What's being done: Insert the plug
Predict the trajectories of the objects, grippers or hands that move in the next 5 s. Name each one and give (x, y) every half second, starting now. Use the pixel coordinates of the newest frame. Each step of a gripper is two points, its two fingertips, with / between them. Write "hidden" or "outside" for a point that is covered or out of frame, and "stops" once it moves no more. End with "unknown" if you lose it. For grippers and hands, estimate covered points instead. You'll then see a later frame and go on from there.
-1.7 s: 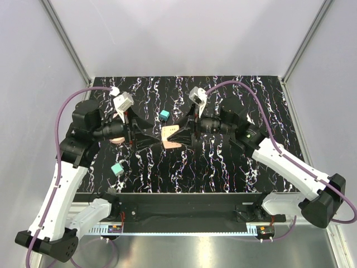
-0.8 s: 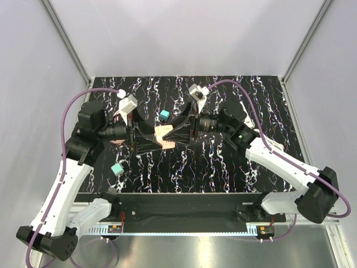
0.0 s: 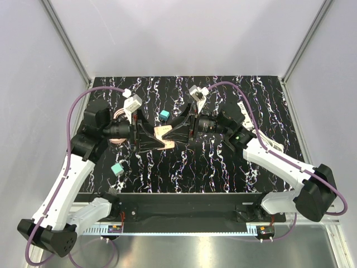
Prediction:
pink cube adapter: (164, 137) (157, 129) (132, 116) (110, 118) (103, 125) (106, 128) (109, 132) stops
robot's left gripper: (163, 135)/(165, 145) (158, 131)/(163, 140) (123, 110)/(133, 119) (96, 111)/(106, 119) (100, 120)/(107, 129) (103, 123)/(108, 132) (105, 128)/(109, 137) (105, 125)/(108, 135) stops
robot's right gripper: (164, 137)/(164, 128) (175, 134)/(181, 118) (192, 142)/(200, 126) (194, 154)/(202, 140) (195, 156)/(203, 143) (195, 156)/(204, 143) (193, 159)/(201, 146) (191, 161)/(200, 148) (191, 161)/(200, 148) (189, 162)/(199, 149) (188, 162)/(198, 150)

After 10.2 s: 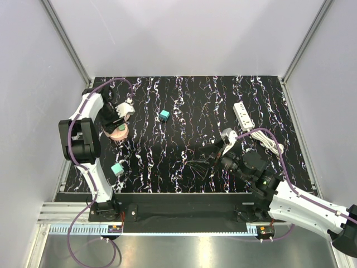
light teal plug: (117, 170) (117, 170) (117, 170) (117, 170) (117, 170) (117, 170) hidden hidden hidden hidden (172, 148)
robot's left gripper: (109, 124)/(112, 133) (110, 117)/(117, 130) (112, 104)/(122, 118) (115, 77)/(134, 88) (101, 96)/(123, 91) (91, 125)/(107, 110) (91, 125)/(106, 109) (95, 125)/(111, 112) (127, 141)/(138, 136) (157, 144)/(164, 141) (167, 144)/(173, 142)
robot's right gripper: (188, 162)/(198, 149) (188, 163)/(199, 150) (185, 157)/(200, 148) (175, 156)/(191, 151) (136, 152)/(151, 147) (117, 162)/(131, 156) (111, 172)/(124, 163) (124, 168)/(131, 163) (170, 161)/(177, 158) (170, 156)/(178, 154) (170, 152)/(178, 151)

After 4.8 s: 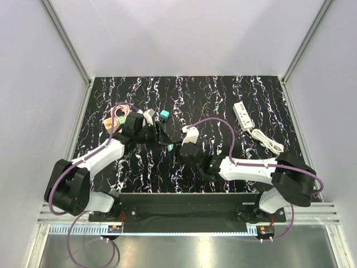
light teal plug: (172, 149) (172, 148) (173, 148) (174, 148) (178, 158) (182, 170) (181, 178) (180, 180) (180, 181) (179, 183) (179, 184)
robot's left gripper: (166, 145)/(172, 142) (167, 143)/(174, 141) (170, 145)/(175, 143) (173, 145)/(175, 144) (177, 150)/(179, 150) (182, 162)/(183, 163) (182, 170)/(183, 173) (182, 173)/(183, 175) (182, 173)/(182, 175) stops
robot's right gripper: (170, 152)/(178, 151) (171, 152)/(179, 151) (171, 152)/(179, 151) (172, 152)/(181, 151) (171, 166)/(185, 159) (183, 187)/(190, 176) (185, 193)/(191, 183) (183, 187)/(189, 179) (185, 181)/(191, 174) (181, 183)/(186, 176) (180, 183)/(183, 178)

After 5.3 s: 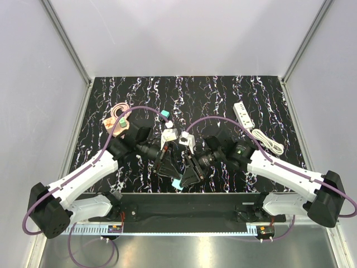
light teal plug: (178, 184) (178, 184) (182, 180) (222, 134) (244, 109) (244, 110) (243, 112) (243, 112) hidden hidden (243, 112)
robot's left gripper: (181, 174)/(181, 177) (181, 174)/(181, 177) (180, 156)/(183, 168) (160, 135)/(173, 139) (153, 147)/(167, 154) (148, 146)/(163, 152) (147, 146)/(163, 152) (147, 146)/(163, 152) stops
robot's right gripper: (181, 185)/(183, 182) (180, 183)/(182, 180) (182, 181)/(184, 178) (220, 117)/(226, 117) (244, 109)/(249, 108) (241, 106)/(246, 105) (241, 111)/(246, 110) (240, 112)/(245, 111) (240, 113)/(245, 112) (240, 113)/(245, 113) (235, 112)/(250, 111)

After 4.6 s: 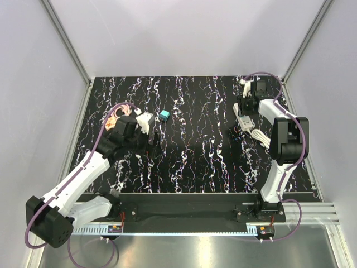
dark teal cube plug: (164, 116) (164, 116) (164, 116) hidden (162, 116) hidden (185, 133) (186, 142) (187, 145) (196, 142) (224, 129)
robot's left gripper: (146, 145)/(162, 152) (145, 143)/(161, 150) (157, 115)/(172, 119) (156, 114)/(169, 119) (159, 114)/(166, 117) (162, 123)/(168, 126) (180, 130)/(185, 136) (181, 139)/(186, 146) (181, 142)/(186, 150) (178, 139)/(189, 156) (161, 134)/(177, 149)
robot's right gripper: (239, 114)/(247, 113) (236, 109)/(251, 108) (214, 119)/(229, 120) (214, 121)/(227, 121) (213, 121)/(225, 121) (210, 123)/(222, 125) (196, 125)/(203, 130) (187, 138)/(193, 142) (184, 145)/(189, 148) (184, 148)/(186, 149) (221, 126)/(225, 126)

